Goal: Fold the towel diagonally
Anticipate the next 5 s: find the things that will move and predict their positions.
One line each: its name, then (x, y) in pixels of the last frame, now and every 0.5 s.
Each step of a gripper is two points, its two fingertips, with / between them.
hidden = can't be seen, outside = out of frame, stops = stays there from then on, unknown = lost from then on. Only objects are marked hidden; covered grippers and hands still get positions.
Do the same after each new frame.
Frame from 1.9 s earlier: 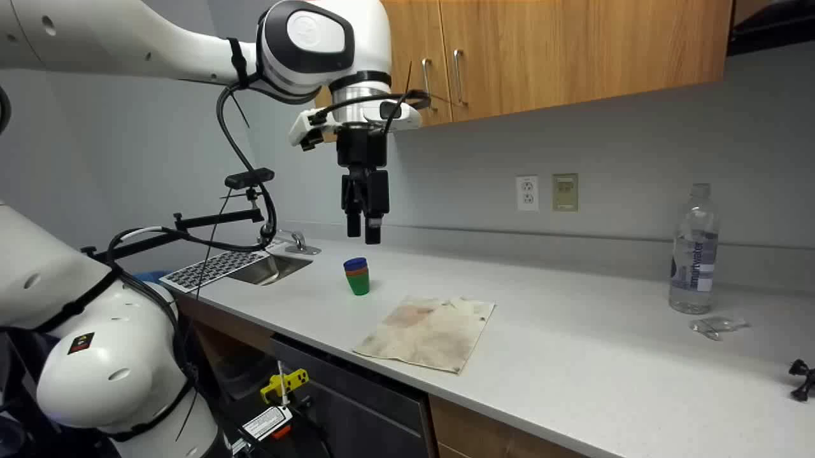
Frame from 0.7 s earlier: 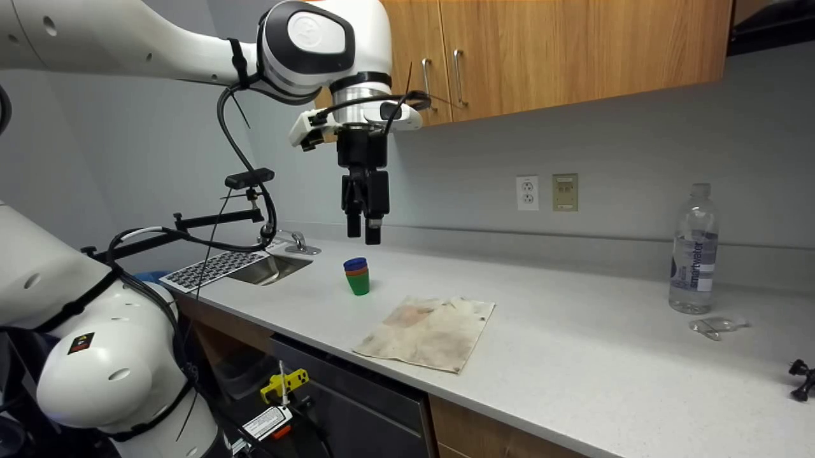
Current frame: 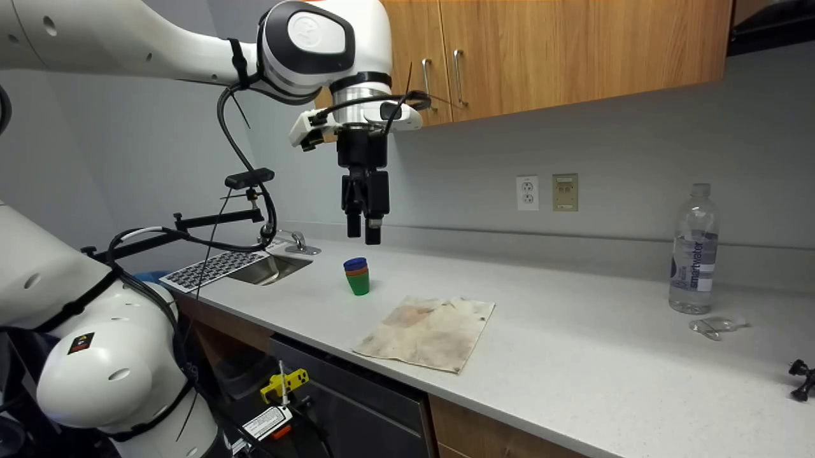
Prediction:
gripper: (374, 243)/(357, 238) (374, 243)/(357, 238) (374, 243)/(357, 238) (375, 244)/(357, 239) (389, 252)/(369, 244) (402, 278)/(381, 264) (405, 287)/(385, 272) (417, 310)/(397, 293) (441, 338)/(418, 317) (447, 351)/(424, 329) (447, 359)/(425, 337)

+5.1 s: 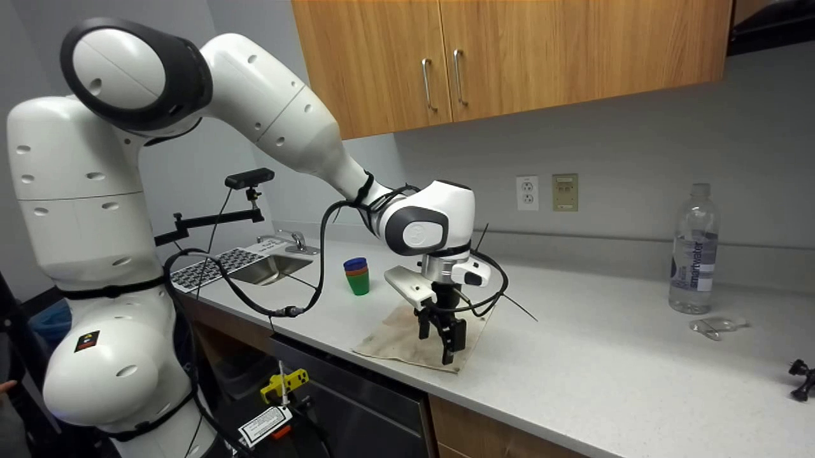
gripper: (447, 363)/(425, 340) (457, 378)/(435, 354) (461, 380)/(441, 355) (460, 376)/(447, 358) (455, 367)/(453, 365) (453, 365)/(453, 365) (442, 319)/(442, 319) (431, 304)/(430, 304) (433, 297)/(432, 297) (424, 294)/(424, 294) (416, 299)/(416, 299)

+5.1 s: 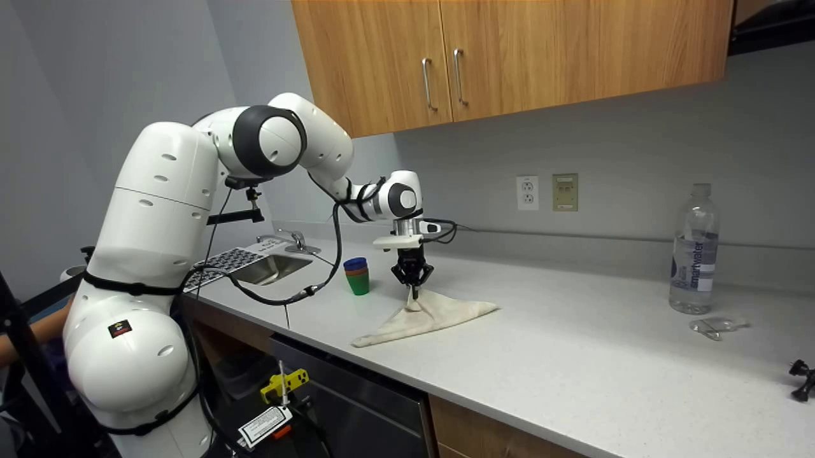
gripper: (416, 298)/(415, 298) (417, 292)/(411, 292) (424, 289)/(403, 288) (424, 292)/(398, 291) (417, 311)/(390, 306) (386, 334)/(360, 324) (367, 334)/(343, 324) (367, 332)/(342, 323) (368, 338)/(345, 326) (378, 343)/(358, 329) (375, 344)/(363, 334)

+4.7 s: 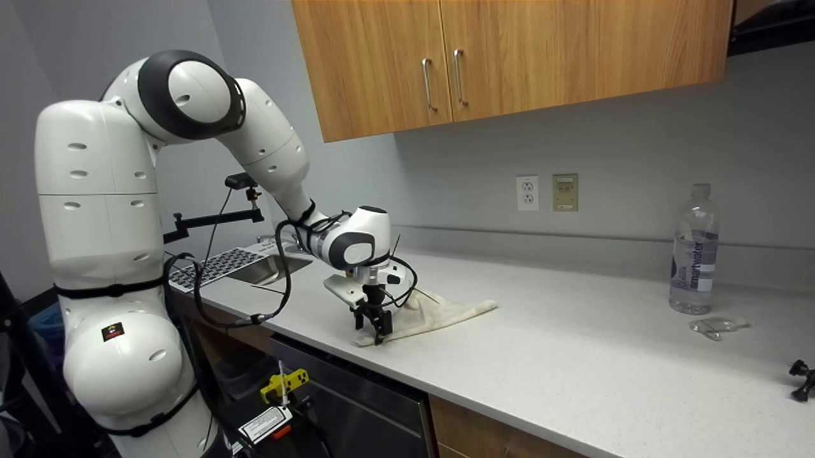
stained beige towel: (423, 316) (422, 316) (413, 320) (398, 324) (399, 324) (407, 322) (411, 322) (414, 321) stops
gripper: (379, 344)/(360, 329) (372, 342)/(363, 335) (362, 343)/(361, 341) (332, 352)/(331, 350) (359, 318)/(357, 318) (395, 305)/(394, 305) (408, 305)/(407, 304) (417, 303)/(416, 302) (421, 303)/(417, 300) (432, 295)/(422, 288) (429, 297)/(413, 288)

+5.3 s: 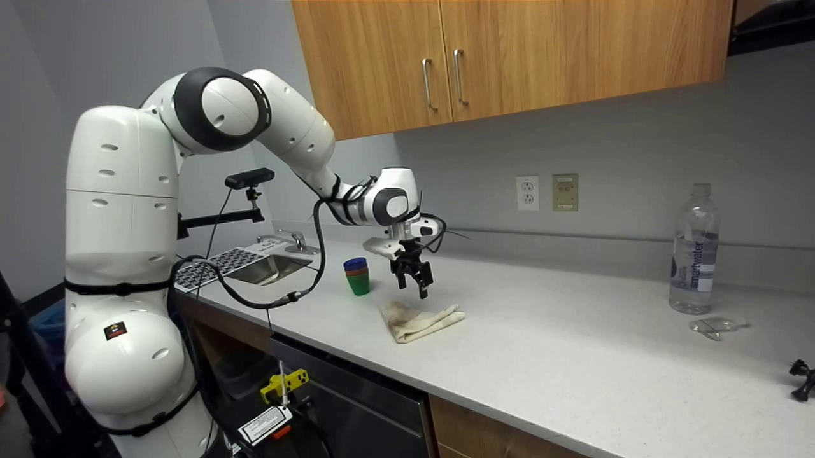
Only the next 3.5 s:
gripper: (424, 297)/(404, 289) (425, 298)/(404, 291) (425, 298)/(404, 291) (424, 289)/(401, 285) (422, 266)/(400, 264) (415, 248)/(393, 248) stops

